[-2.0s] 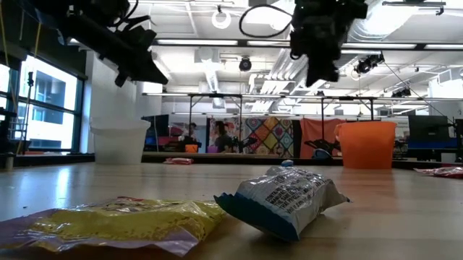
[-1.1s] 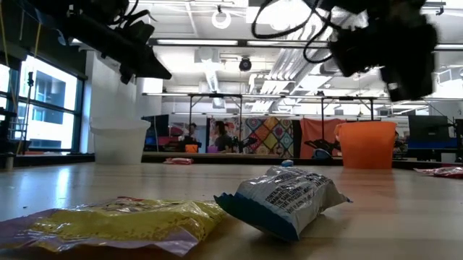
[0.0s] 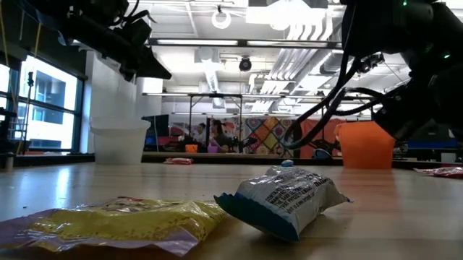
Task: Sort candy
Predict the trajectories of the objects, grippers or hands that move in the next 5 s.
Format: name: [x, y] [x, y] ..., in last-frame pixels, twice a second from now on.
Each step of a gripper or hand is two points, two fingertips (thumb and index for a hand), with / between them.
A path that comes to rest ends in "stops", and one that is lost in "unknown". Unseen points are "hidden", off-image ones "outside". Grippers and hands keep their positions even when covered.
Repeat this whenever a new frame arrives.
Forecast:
red candy packet: hidden hidden hidden hidden hidden [362, 115] [247, 52] [238, 31] [234, 17] [233, 14] [224, 14]
robot's left gripper: [171, 77]/[171, 77] [170, 77]/[170, 77] [169, 77]/[169, 77] [168, 79]/[168, 79] [167, 81]/[167, 81] [169, 78]/[169, 78] [194, 58]/[194, 53] [224, 36]/[225, 23] [227, 22]/[227, 9] [227, 10]/[227, 6] [222, 11]/[222, 11]
robot's right gripper: outside [431, 141]/[432, 142] outside outside outside [349, 98]/[349, 98] [259, 45]/[259, 45] [248, 23]/[248, 23] [246, 16]/[246, 16] [245, 14]/[245, 14] [244, 13]/[249, 25]

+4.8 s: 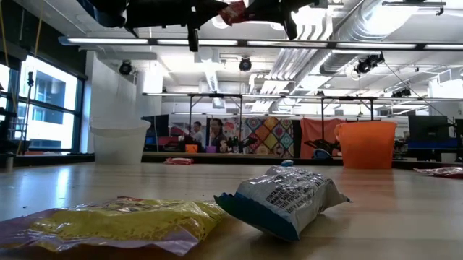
red candy packet: [234, 12] [213, 17] hidden hidden hidden hidden hidden hidden hidden hidden hidden
white and blue candy packet: [282, 201] [282, 201] [282, 201] [282, 201] [282, 201] [282, 201] [282, 201] [282, 201] [282, 201] [274, 207] [257, 147]
yellow and purple candy packet: [110, 225] [110, 225] [110, 225] [110, 225] [110, 225] [110, 225] [110, 225] [110, 225] [110, 225] [106, 225] [100, 220]
robot's left gripper: [228, 7]/[228, 7] [199, 4]/[199, 4] outside outside outside outside outside [132, 54]/[132, 54] [127, 67]/[127, 67] [127, 69]/[127, 69] [135, 70]/[135, 70]
robot's right gripper: [245, 14]/[246, 19] [248, 22]/[253, 36] [257, 42]/[258, 42] [260, 47]/[260, 47] [261, 47]/[261, 47] [265, 51]/[265, 51] [293, 68]/[293, 68] [324, 60]/[325, 79] [320, 166]/[312, 193] [318, 176]/[315, 183] [275, 102]/[275, 102]

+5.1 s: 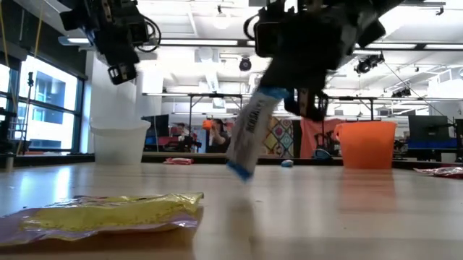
white and blue candy packet: [253, 132] [226, 101] [217, 90] [226, 80] [232, 75] [227, 73] [187, 82] [140, 108] hidden hidden hidden
robot's left gripper: [137, 62]/[137, 62] [173, 61]/[171, 53] [208, 78]/[203, 66] [226, 76]/[219, 64] [231, 67]/[227, 61] [227, 65]/[227, 65] [193, 70]/[193, 70] [137, 100]/[137, 100] [127, 115]/[132, 114] [127, 91]/[134, 89] [140, 80]/[145, 73]
robot's right gripper: [263, 88]/[263, 88] [237, 79]/[237, 79] [228, 69]/[228, 69] [224, 58]/[224, 58] [222, 54]/[222, 54] [221, 47]/[223, 55] [227, 34]/[230, 47] [230, 41]/[234, 54] [235, 60]/[240, 72] [272, 110]/[282, 117] [410, 145]/[414, 146]

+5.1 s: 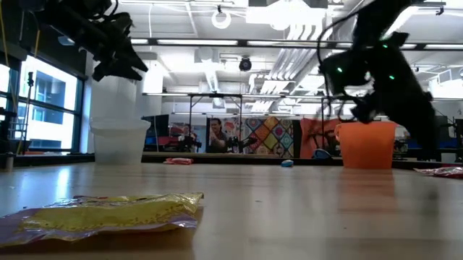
red candy packet: [443, 172] [447, 172] [435, 169] [306, 97] [177, 36] [61, 13] hidden hidden hidden hidden hidden
robot's left gripper: [142, 79]/[147, 72] [144, 78]/[149, 70] [145, 77]/[150, 69] [145, 52]/[145, 46] [139, 42]/[139, 42] [139, 45]/[139, 45] [142, 41]/[142, 41] [142, 42]/[142, 42] [139, 48]/[139, 48] stops
robot's right gripper: [433, 152]/[436, 152] [436, 179]/[442, 177] [411, 170]/[412, 170] [295, 93]/[296, 93] [175, 4]/[175, 4] outside outside outside outside [52, 45]/[53, 46] [196, 135]/[203, 140]

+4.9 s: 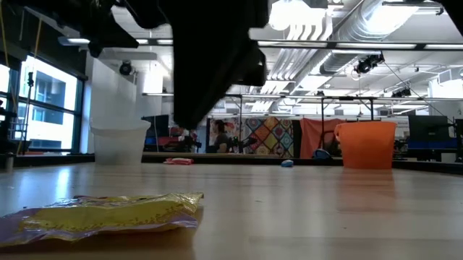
yellow and purple candy packet: [98, 218] [93, 220] [99, 213] [174, 132] [274, 80] [333, 98] hidden hidden hidden hidden hidden
small blue candy: [287, 163] [287, 163] [287, 163] [287, 163] [287, 163] [287, 163] [287, 163] [287, 163] [287, 163] [287, 163] [274, 163]
robot's left gripper: [138, 46]/[138, 46] [138, 46]/[138, 46] [138, 46]/[138, 46] [138, 45]/[138, 45] [139, 43]/[139, 43] [146, 59]/[146, 59] [169, 60]/[169, 60] [191, 77]/[191, 77] [203, 101]/[203, 101] [212, 100]/[212, 100] [224, 113]/[224, 113]
robot's right gripper: [187, 120]/[190, 122] [175, 201]/[207, 213] [173, 214]/[175, 215] [202, 104]/[202, 104] [285, 64]/[285, 64] [346, 80]/[346, 80] [367, 119]/[367, 119] [354, 108]/[362, 106] [293, 96]/[299, 99] [294, 151]/[295, 151] [291, 163]/[291, 163]

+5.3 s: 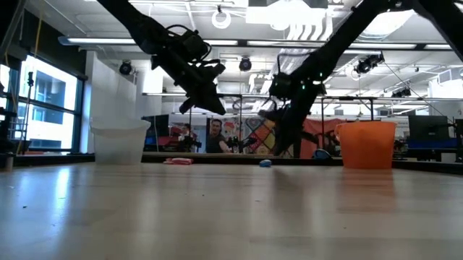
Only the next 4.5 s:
small blue candy: [265, 163] [265, 163] [265, 163] [265, 163] [265, 163] [265, 163] [265, 163] [263, 163] [256, 163] [254, 161]
human hand: outside outside outside outside [227, 3]/[193, 51] [159, 11]/[158, 62] [133, 58]/[132, 116] [122, 109]/[108, 171] [111, 151]/[80, 210] [117, 192]/[96, 227]
robot's left gripper: [224, 113]/[224, 113] [243, 130]/[245, 129] [255, 134]/[266, 127] [256, 141]/[268, 137] [253, 135]/[261, 129] [248, 136]/[248, 136] [246, 145]/[247, 145] [245, 147]/[245, 146] [241, 153]/[246, 149] [245, 156]/[249, 153]
robot's right gripper: [275, 155]/[275, 155] [296, 113]/[296, 113] [313, 104]/[313, 104] [320, 103]/[320, 103] [317, 101]/[317, 101] [292, 112]/[292, 112] [281, 137]/[281, 137] [272, 159]/[272, 159] [260, 160]/[260, 160] [266, 143]/[266, 143]

